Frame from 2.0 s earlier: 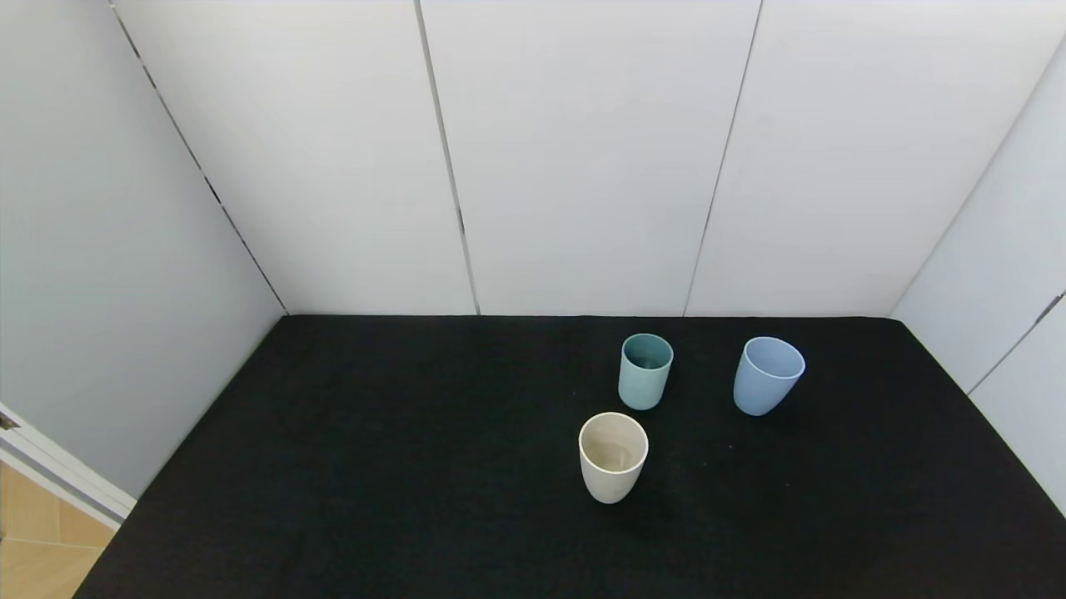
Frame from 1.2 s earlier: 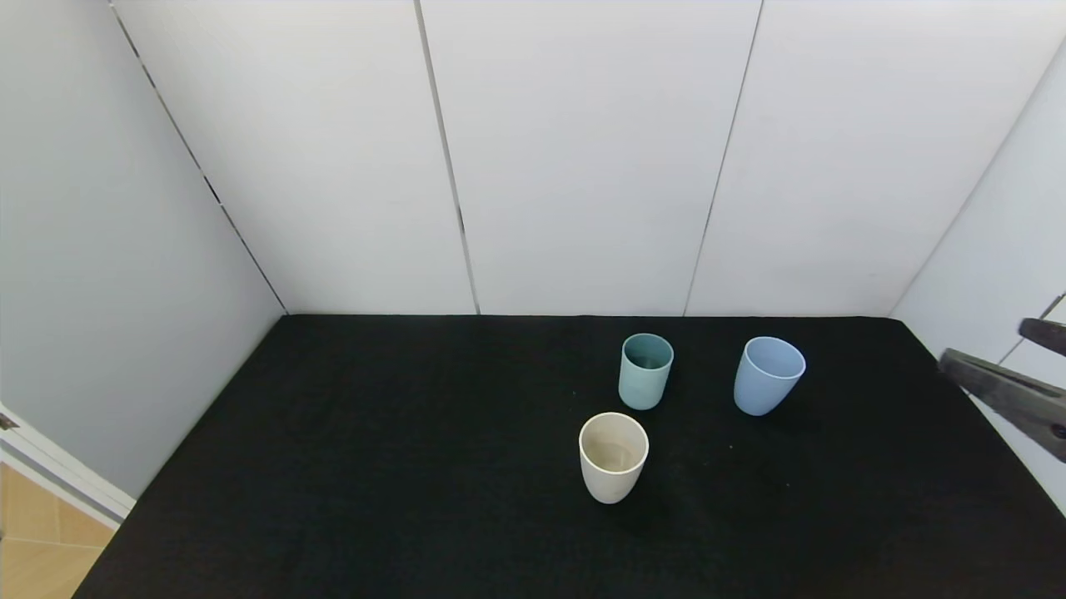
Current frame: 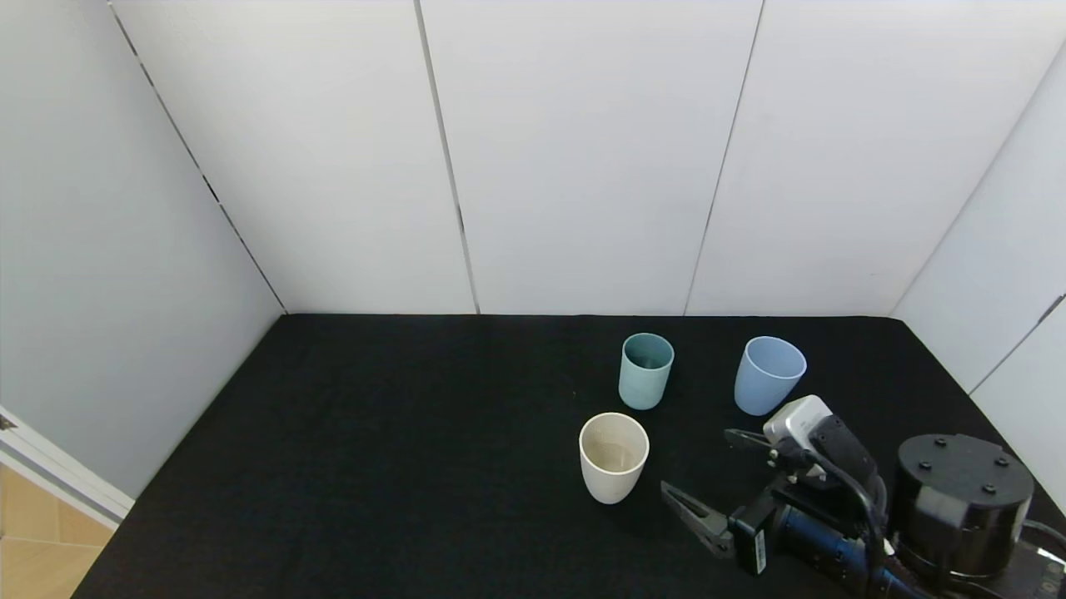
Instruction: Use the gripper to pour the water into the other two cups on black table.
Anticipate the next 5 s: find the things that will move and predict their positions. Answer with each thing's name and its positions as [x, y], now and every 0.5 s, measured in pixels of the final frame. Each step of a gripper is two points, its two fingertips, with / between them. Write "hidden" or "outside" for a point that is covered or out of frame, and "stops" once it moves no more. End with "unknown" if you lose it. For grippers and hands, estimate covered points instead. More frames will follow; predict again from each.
cream cup: [613, 458] [613, 458] [613, 458] [608, 456] [604, 454] [604, 452] [606, 451] [606, 451] [606, 451] [612, 444] [628, 423]
robot's right gripper: [668, 489]/[729, 437] [631, 515]/[689, 460] [614, 530]/[669, 474] [598, 520]/[654, 466] [580, 499]/[635, 449] [579, 494]/[634, 445] [576, 476]/[631, 432] [572, 472]/[627, 429] [571, 470]/[623, 430] [578, 465]/[619, 433] [597, 436]/[640, 405]

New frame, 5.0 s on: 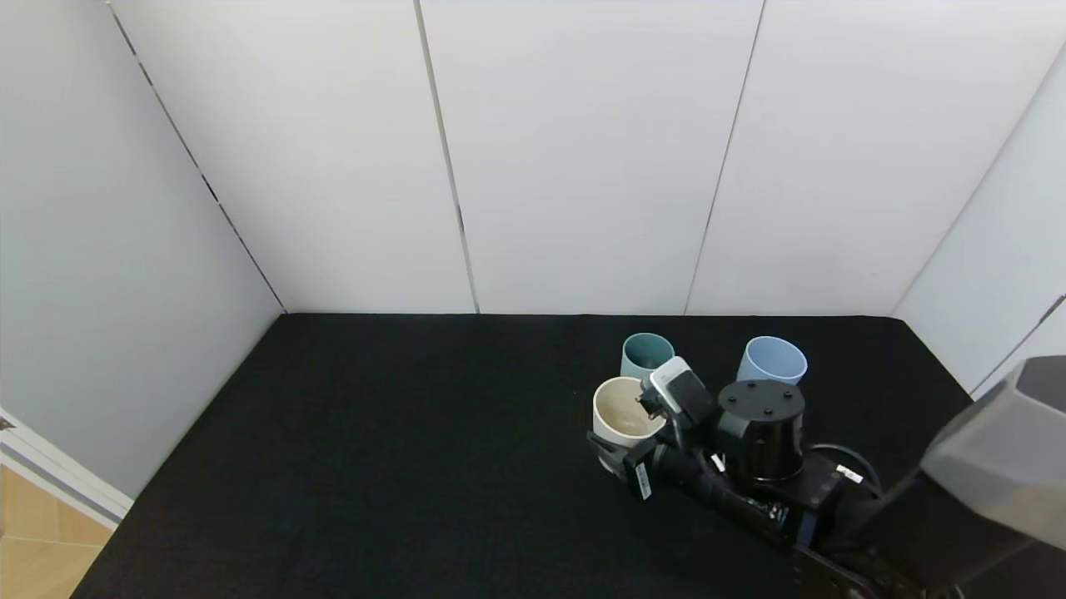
cream cup: [628, 423] [710, 356] [823, 304] [901, 287] [910, 291] [893, 299] [873, 309] [854, 316] [843, 318] [838, 310] [839, 305]
robot's right gripper: [597, 436]/[640, 405] [677, 360]/[725, 339] [784, 307]/[836, 295] [859, 292]/[914, 277] [871, 306]/[922, 274] [861, 333]/[901, 289] [846, 340]/[875, 290] [840, 346]/[863, 294] [829, 347]/[845, 296] [828, 335]/[841, 284] [833, 329]/[843, 278]

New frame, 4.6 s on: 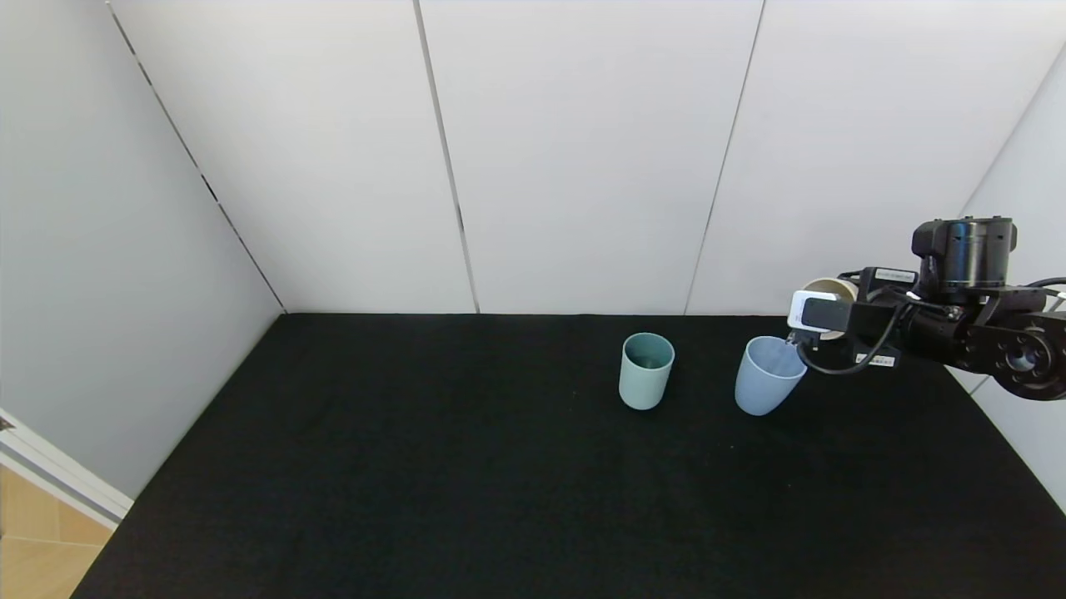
cream cup: [838, 308] [839, 305] [841, 301] [839, 298] [837, 296] [836, 300] [835, 306] [803, 288] [745, 273] [703, 286] [698, 295]
robot's right gripper: [830, 334]/[842, 282] [834, 328]/[844, 277] [837, 325]/[846, 273] [837, 322]/[845, 271] [836, 319]/[841, 267] [834, 320]/[839, 268] [827, 337]/[842, 286] [792, 317]/[817, 266] [728, 293]/[754, 240] [695, 315]/[711, 263] [696, 324]/[704, 272]

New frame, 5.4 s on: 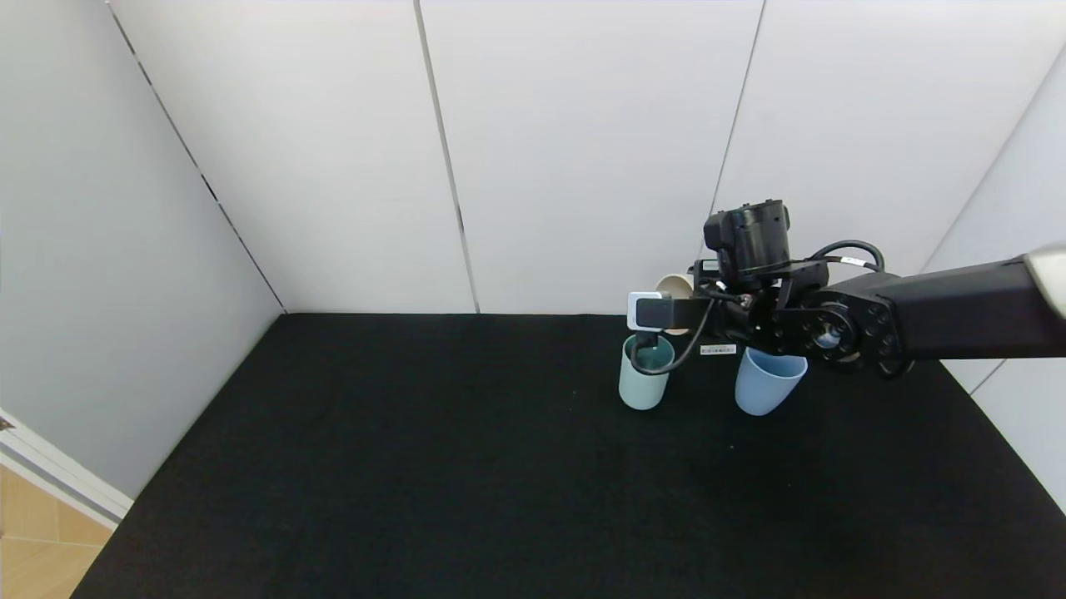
cream cup: [688, 303] [678, 306] [681, 311] [684, 312] [683, 310] [682, 305] [680, 300] [690, 317] [701, 318] [753, 307] [796, 318]
robot's right gripper: [690, 326]/[692, 275] [684, 329]/[681, 279] [688, 333]/[681, 283] [691, 336]/[682, 287] [696, 328]/[685, 279] [694, 316]/[681, 268] [692, 315]/[679, 268] [695, 341]/[697, 289] [687, 347]/[715, 297] [718, 319]/[763, 286] [752, 325]/[804, 306]

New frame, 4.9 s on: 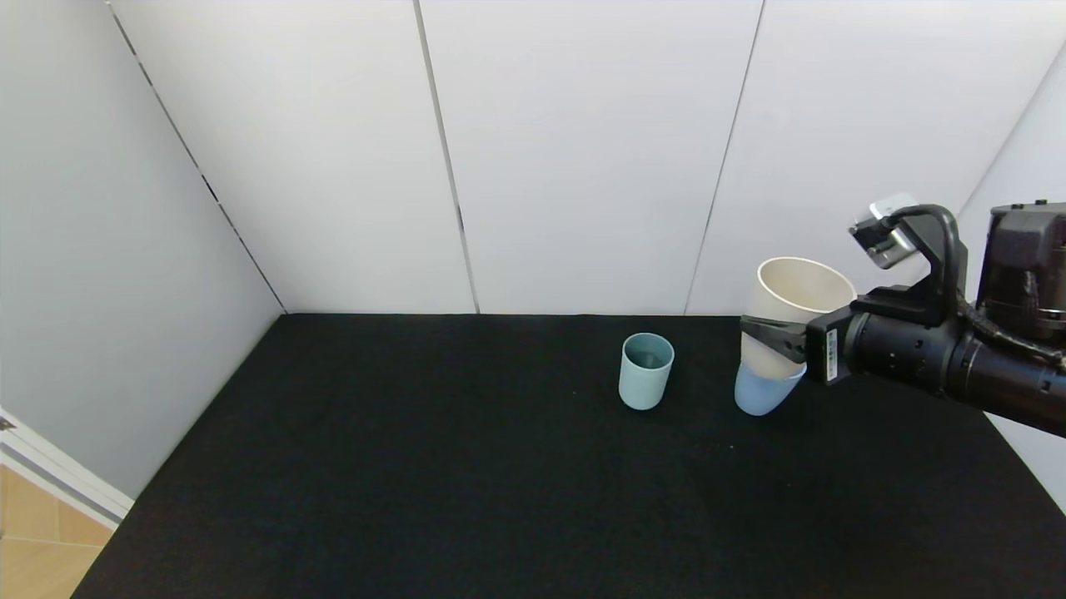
cream cup: [796, 316] [792, 329] [746, 381] [719, 420] [717, 425] [715, 431] [716, 434] stops
robot's right gripper: [750, 322]/[801, 302] [749, 330]/[800, 314] [708, 377]/[752, 361] [689, 423]/[731, 405] [687, 432]/[727, 414] [685, 434]/[725, 417] [679, 437]/[728, 416] [679, 427]/[732, 404] [691, 406]/[749, 381] [741, 386]/[812, 361] [839, 421]/[929, 396]

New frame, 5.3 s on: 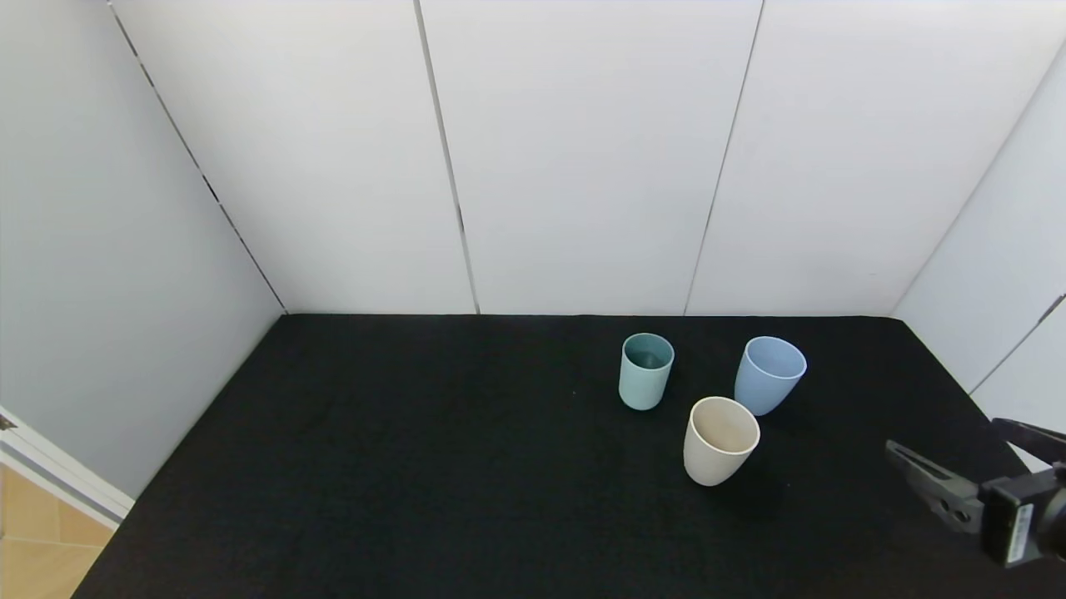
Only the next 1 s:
robot's right gripper: [906, 455]/[1009, 432] [1014, 527]/outside outside

